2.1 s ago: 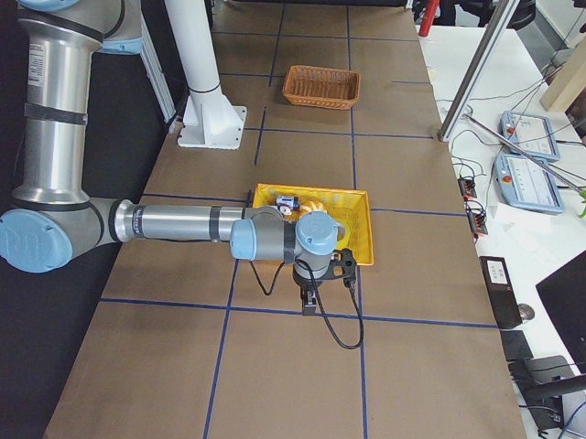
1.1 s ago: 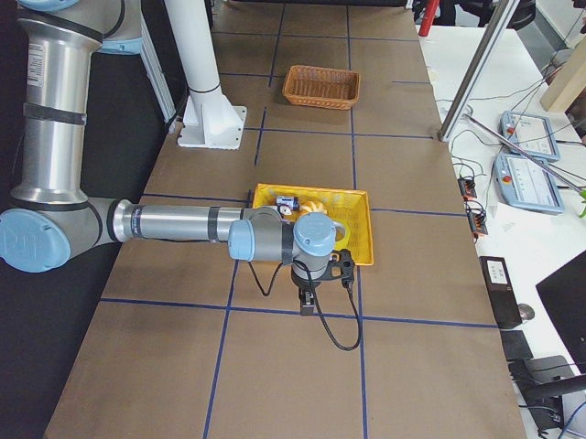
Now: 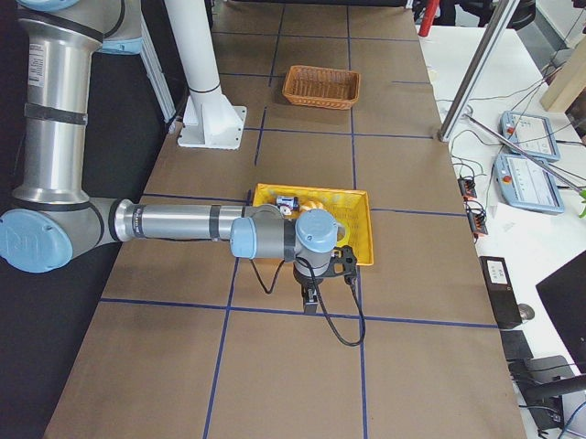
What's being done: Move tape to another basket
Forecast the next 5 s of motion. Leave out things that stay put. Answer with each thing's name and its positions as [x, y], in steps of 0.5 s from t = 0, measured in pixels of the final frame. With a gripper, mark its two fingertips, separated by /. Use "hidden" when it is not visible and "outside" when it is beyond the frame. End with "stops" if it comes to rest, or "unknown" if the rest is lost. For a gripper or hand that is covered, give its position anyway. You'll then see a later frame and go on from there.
yellow tape roll: [333, 236] [333, 236] [333, 236] [333, 236] [333, 236] [333, 236] [334, 233] [337, 211] [341, 171] [330, 130] [316, 92]
robot's left gripper: outside outside outside outside outside outside outside outside outside [345, 13]/[348, 14] [341, 31]/[345, 28]
robot's right gripper: [305, 275]/[308, 306] [311, 267]/[316, 297] [338, 224]/[344, 250] [340, 216]/[346, 239] [336, 226]/[341, 247] [333, 233]/[338, 252] [334, 243]/[335, 248] [343, 220]/[345, 225] [340, 176]/[340, 181] [327, 138]/[327, 143] [318, 98]/[317, 103]

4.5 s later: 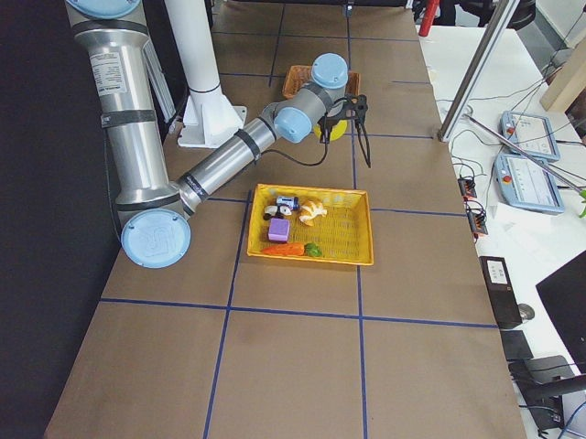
yellow tape roll: [330, 127] [315, 89] [300, 52] [289, 32] [280, 21] [275, 19] [271, 19] [269, 18] [270, 17] [272, 15] [278, 15]
robot's left gripper: [345, 15]/[348, 15] [340, 32]/[344, 29] [324, 39]/[331, 22] [310, 21]/outside [291, 11]/outside [278, 11]/outside [278, 13]/outside [277, 12]/outside [278, 6]/outside outside outside
robot's right gripper: [327, 135]/[326, 140] [317, 95]/[315, 101] [297, 66]/[295, 71] [284, 44]/[282, 50] [276, 33]/[274, 39] [271, 32]/[270, 37] [266, 31]/[264, 36] [264, 31]/[263, 36] [265, 31]/[263, 36] [270, 28]/[263, 50] [271, 30]/[264, 55]

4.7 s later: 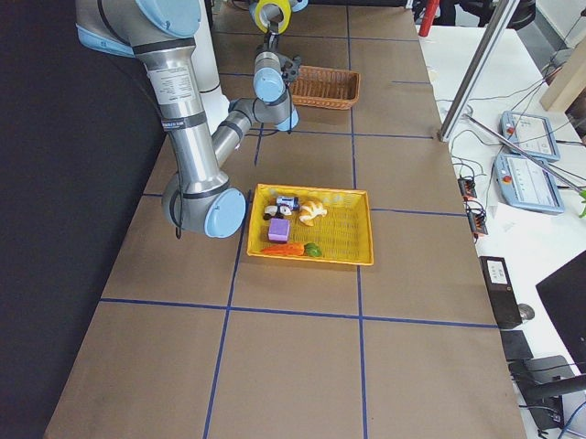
yellow tape roll: [273, 15] [280, 15] [288, 15] [297, 19] [313, 41] [321, 58] [321, 71] [321, 85] stops
robot's left gripper: outside outside outside [299, 3]/[299, 3] [316, 34]/[316, 34] [328, 51]/[328, 51] [326, 68]/[326, 68] [322, 85]/[322, 85] [323, 84]/[324, 86] [336, 58]/[338, 66] [351, 19]/[347, 30]
robot's right gripper: [271, 28]/[263, 52] [271, 33]/[263, 58] [272, 38]/[265, 64] [294, 54]/[286, 80] [321, 88]/[315, 115] [335, 111]/[329, 137] [342, 123]/[336, 150] [344, 127]/[338, 153] [344, 126]/[338, 153] [356, 129]/[349, 157] [368, 150]/[363, 180]

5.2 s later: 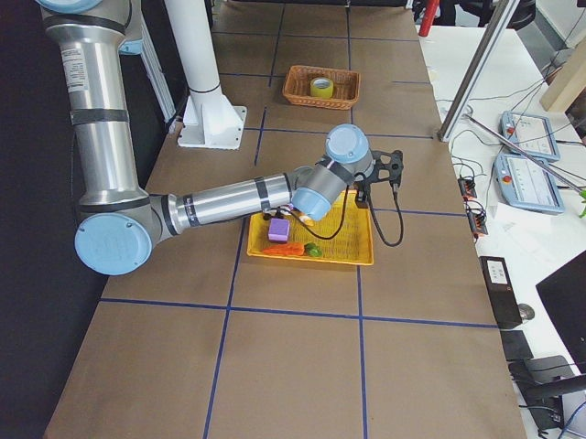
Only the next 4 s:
robot's left gripper: [354, 0]/[349, 11] outside outside outside outside stops
robot's right gripper: [369, 170]/[367, 200] [346, 236]/[352, 265] [305, 251]/[310, 283] [298, 254]/[302, 287] [296, 260]/[300, 292] [296, 260]/[300, 292] [303, 255]/[308, 287] [302, 256]/[306, 288] [301, 262]/[304, 295]

